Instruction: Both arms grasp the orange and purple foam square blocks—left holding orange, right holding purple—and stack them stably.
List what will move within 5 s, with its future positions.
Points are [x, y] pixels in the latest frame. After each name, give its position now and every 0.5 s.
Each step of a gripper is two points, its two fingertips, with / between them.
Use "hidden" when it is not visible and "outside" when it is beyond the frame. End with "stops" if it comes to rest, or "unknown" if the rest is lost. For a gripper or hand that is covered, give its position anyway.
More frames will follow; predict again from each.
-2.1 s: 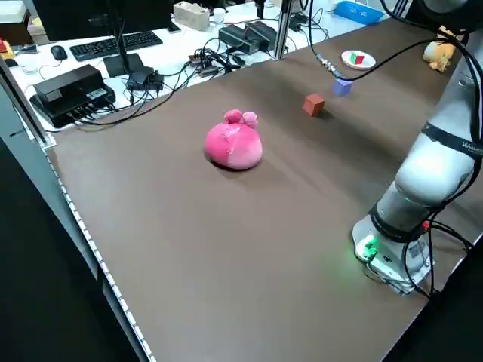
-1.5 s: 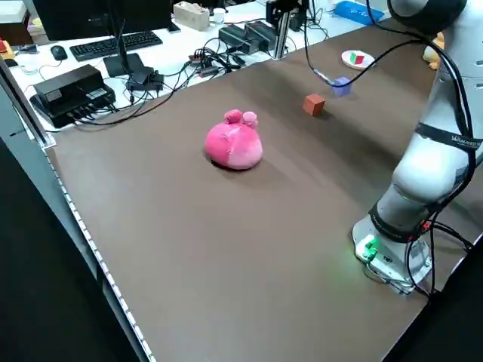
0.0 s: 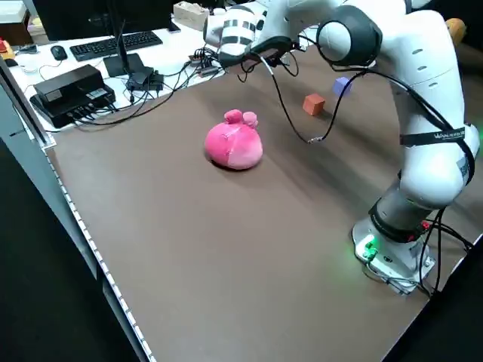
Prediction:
orange foam block: [314, 105] [314, 105] [314, 105] [314, 105] [314, 105] [314, 105] [314, 105] [315, 104] [318, 102] [327, 98] [342, 92]
left gripper: [288, 66]/[301, 51] [293, 79]/[299, 63] [299, 91]/[298, 75] [307, 101]/[298, 85] [316, 104]/[301, 90] [321, 109]/[303, 97] [320, 109]/[305, 99] [320, 109]/[307, 100] [322, 107]/[310, 98] [330, 104]/[319, 94] [344, 99]/[333, 88]
right gripper: [347, 47]/[367, 56] [345, 55]/[364, 64] [342, 63]/[362, 73] [339, 71]/[359, 81] [337, 79]/[355, 88] [337, 81]/[352, 89] [342, 72]/[356, 80] [346, 64]/[359, 72] [348, 60]/[361, 67] stops

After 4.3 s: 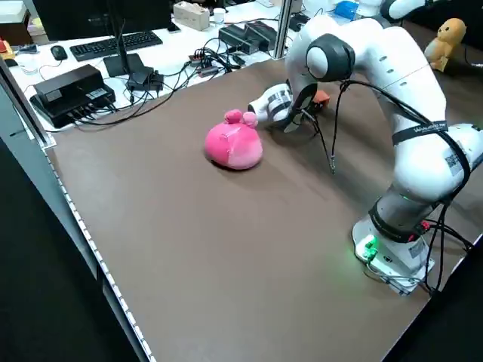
orange foam block: [319, 101] [336, 94] stops
left gripper: [323, 106]/[311, 97] [339, 101]/[327, 90] [344, 100]/[332, 89] stops
right gripper: [349, 57]/[362, 65] [348, 58]/[361, 65] [346, 60]/[359, 68] [344, 64]/[358, 71] [342, 67]/[356, 74] [341, 70]/[354, 77] [340, 72]/[353, 80] [339, 74]/[353, 82] [339, 76]/[352, 84] stops

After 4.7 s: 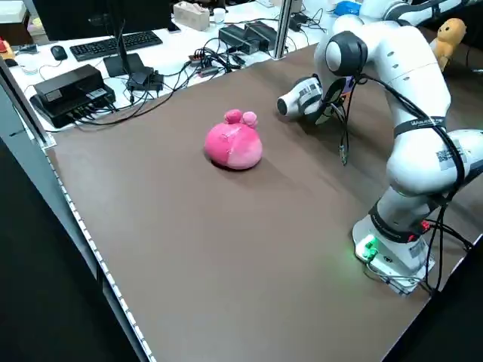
left gripper: [343, 102]/[331, 91] [343, 102]/[331, 91] [343, 103]/[330, 90] [343, 104]/[327, 89] [342, 104]/[324, 87] [337, 102]/[321, 85] [330, 98]/[316, 81] [322, 94]/[311, 77] [319, 85]/[305, 71] [318, 76]/[299, 64] [321, 57]/[296, 54]
right gripper: [339, 78]/[352, 85] [338, 77]/[355, 86] [337, 76]/[356, 85] [337, 75]/[357, 84] [339, 72]/[359, 82] [341, 67]/[362, 76] [346, 57]/[366, 67] [351, 47]/[371, 57] outside outside outside

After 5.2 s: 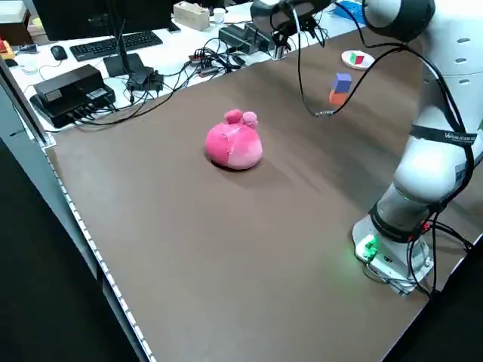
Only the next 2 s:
left gripper: [323, 48]/[296, 50] [309, 39]/[288, 53] outside outside outside

